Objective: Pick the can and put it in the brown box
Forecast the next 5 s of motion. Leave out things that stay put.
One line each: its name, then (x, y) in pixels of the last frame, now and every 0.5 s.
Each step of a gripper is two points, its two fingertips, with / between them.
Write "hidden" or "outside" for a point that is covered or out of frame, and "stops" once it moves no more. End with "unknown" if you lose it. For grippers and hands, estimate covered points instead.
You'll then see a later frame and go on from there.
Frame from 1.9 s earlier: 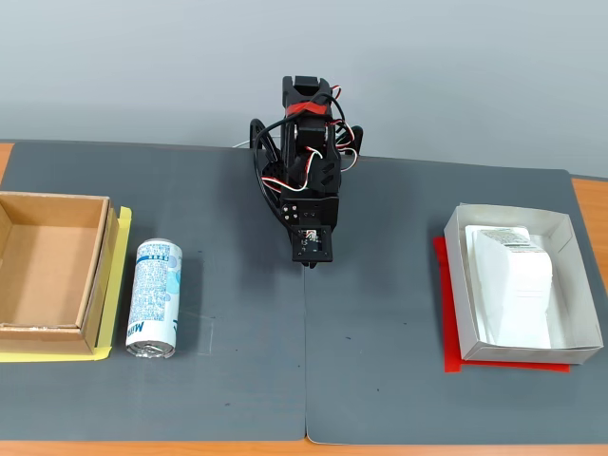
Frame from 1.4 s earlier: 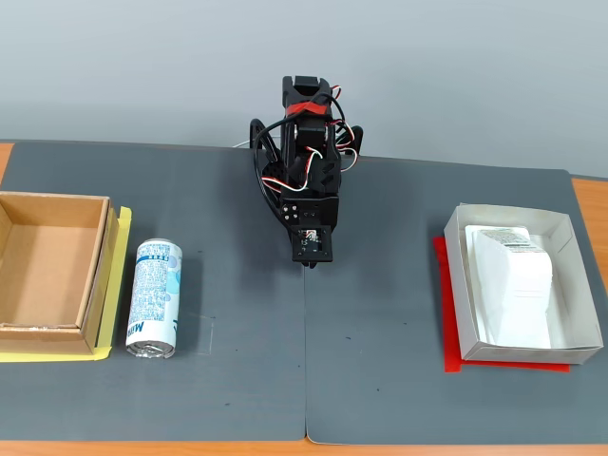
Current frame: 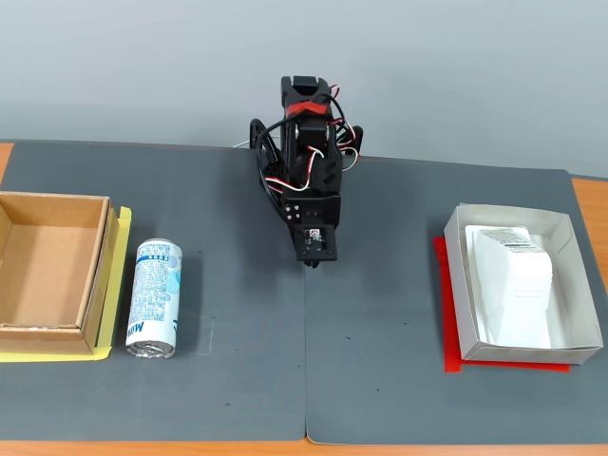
gripper: (312, 268)/(312, 268) (292, 263)/(292, 263) (231, 263)/(231, 263) (170, 272)/(170, 272) (159, 278)/(137, 272) (173, 284)/(127, 276) (182, 292)/(136, 287) (188, 296)/(143, 293) (182, 291)/(138, 286) (179, 299)/(135, 294) (185, 305)/(143, 301)

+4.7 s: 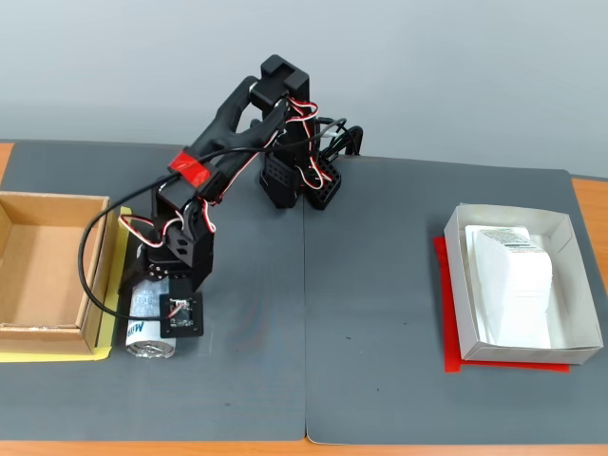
white and blue drink can: (154, 298) (156, 299) (158, 299) (161, 298) (153, 285) (133, 263) (82, 252) (42, 250) (38, 248) (26, 256) (17, 266)
gripper: (182, 300)/(138, 295) (182, 308)/(139, 304) (183, 308)/(142, 304) (179, 308)/(155, 305) (168, 304)/(143, 300) (148, 274)/(121, 268) (76, 234)/(49, 224) (56, 264)/(28, 257) (52, 253)/(25, 245) (45, 256)/(19, 248) (45, 255)/outside

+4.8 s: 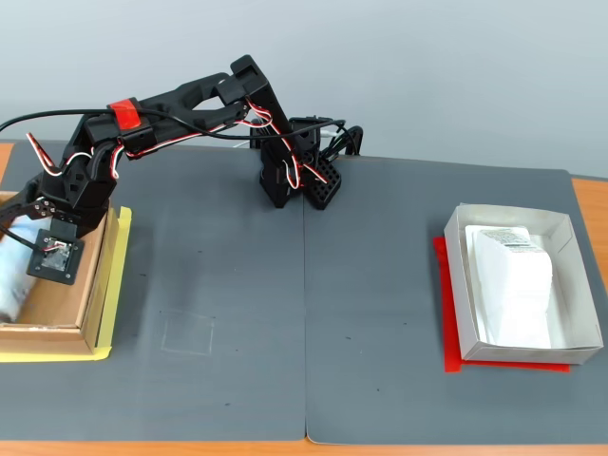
gripper: (45, 256)/outside (45, 257)/(17, 245) (88, 259)/(87, 259) (228, 262)/(227, 261) (304, 256)/(303, 256) (307, 284)/(306, 284) (310, 278)/(309, 278) (308, 268)/(308, 268) stops

